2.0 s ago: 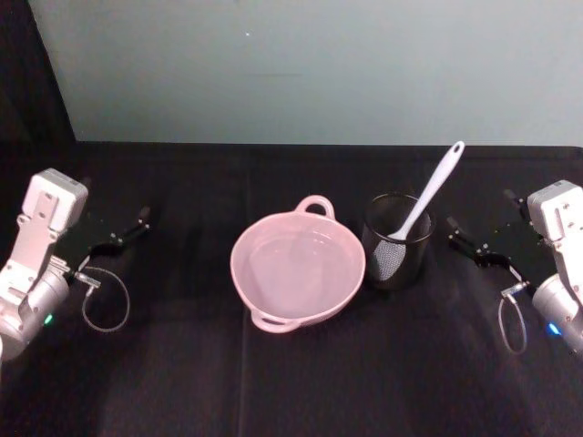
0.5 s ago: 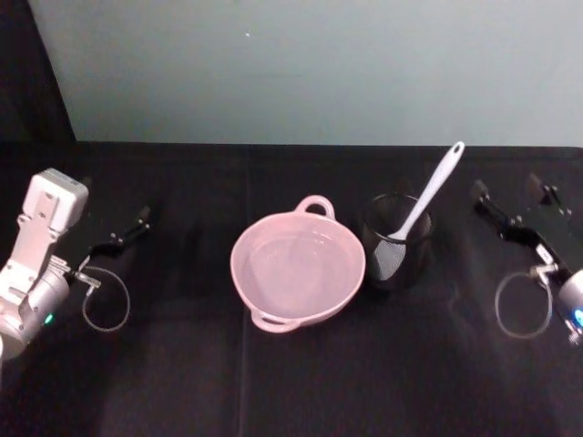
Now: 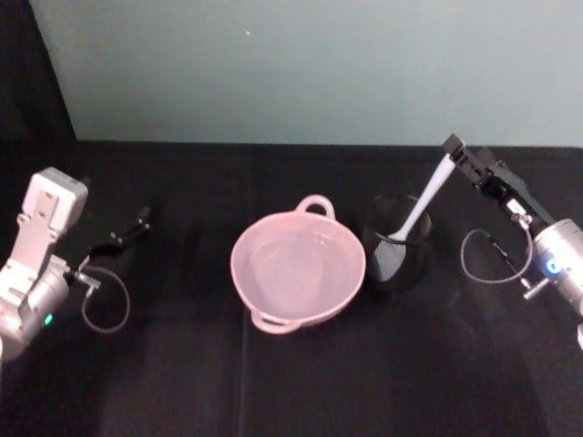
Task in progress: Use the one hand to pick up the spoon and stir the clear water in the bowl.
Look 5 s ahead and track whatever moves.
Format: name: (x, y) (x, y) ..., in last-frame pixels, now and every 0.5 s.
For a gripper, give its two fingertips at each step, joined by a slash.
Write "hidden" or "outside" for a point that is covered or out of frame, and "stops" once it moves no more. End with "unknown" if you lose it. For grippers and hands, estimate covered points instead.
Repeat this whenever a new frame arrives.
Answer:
white silicone spoon: (415, 215) (415, 215) (414, 214) (414, 214) (413, 197) (413, 166) (416, 156) (401, 153) (330, 170) (297, 223) (277, 223)
robot's right gripper: (446, 142)/(477, 152) (429, 137)/(454, 152) (433, 146)/(448, 153) (442, 149)/(446, 151) (424, 128)/(430, 127) (417, 84)/(424, 82) (418, 83)/(425, 81) (410, 69)/(416, 66) (317, 96)/(323, 92) (287, 167)/(292, 162) (268, 160)/(273, 156)

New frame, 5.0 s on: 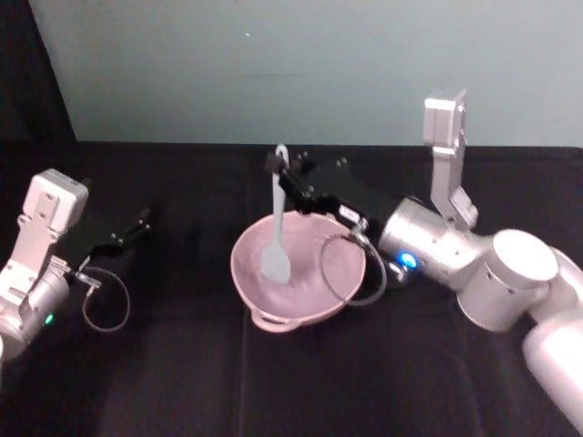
white silicone spoon: (277, 223) (305, 194) (327, 215) (298, 230) (304, 227) (311, 223) (317, 219) (281, 223) (272, 210) (303, 197) (322, 213)
robot's right gripper: (268, 160)/(273, 156) (297, 133)/(302, 130) (321, 154)/(327, 150) (282, 172)/(288, 168) (252, 154)/(257, 150) (290, 135)/(295, 132) (308, 158)/(314, 155) (272, 166)/(278, 162) (250, 148)/(256, 144) (296, 131)/(301, 128) (320, 153)/(325, 150)

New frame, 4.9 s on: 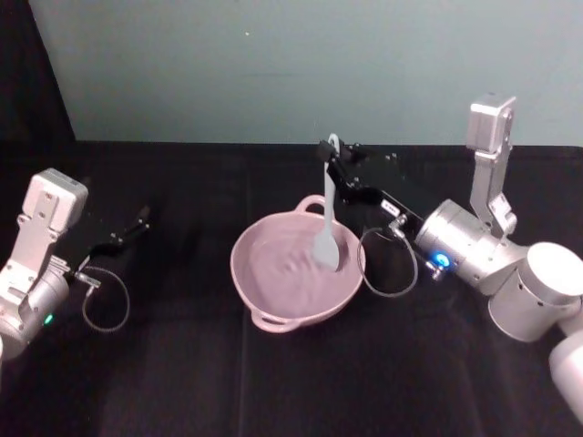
white silicone spoon: (329, 210) (294, 226) (304, 216) (314, 207) (313, 201) (295, 201) (277, 201) (294, 196) (313, 207) (286, 218) (267, 206)
robot's right gripper: (321, 149)/(327, 145) (285, 163)/(290, 159) (248, 145)/(254, 142) (295, 125)/(301, 122) (317, 147)/(322, 144) (284, 157)/(290, 154) (248, 148)/(253, 144) (285, 123)/(290, 120) (315, 143)/(321, 140) (273, 160)/(278, 156) (246, 142)/(251, 139)

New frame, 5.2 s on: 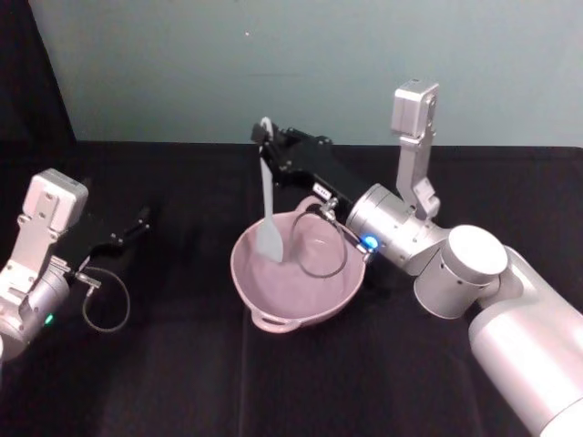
white silicone spoon: (268, 198) (308, 190) (325, 212) (297, 212) (267, 208) (292, 199) (327, 184) (361, 165) (395, 147) (412, 160) (419, 196)
robot's right gripper: (255, 132)/(261, 128) (303, 125)/(309, 122) (319, 147)/(325, 144) (268, 172)/(274, 168) (234, 148)/(240, 144) (284, 128)/(290, 125) (297, 130)/(303, 127) (320, 94)/(326, 90) (395, 54)/(402, 51) (428, 89)/(435, 87) (444, 127)/(449, 126)

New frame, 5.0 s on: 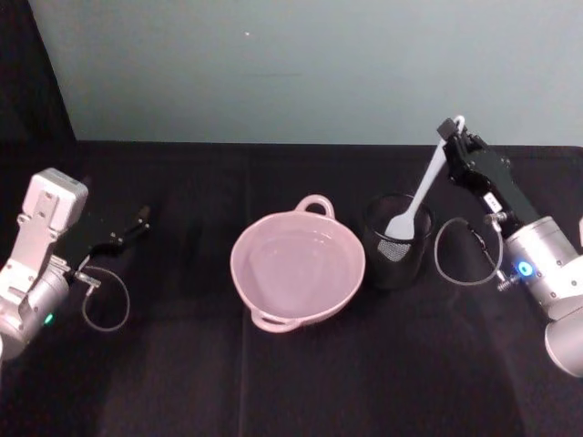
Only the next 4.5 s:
white silicone spoon: (419, 196) (419, 202) (414, 210) stops
robot's right gripper: (444, 127)/(449, 126) (453, 135)/(458, 136) (443, 143)/(447, 144) (440, 146)/(448, 148) (446, 148)/(470, 154) (453, 175)/(488, 184) (472, 214)/(521, 214) (455, 202)/(509, 184) (451, 208)/(504, 189) (451, 209)/(504, 190)

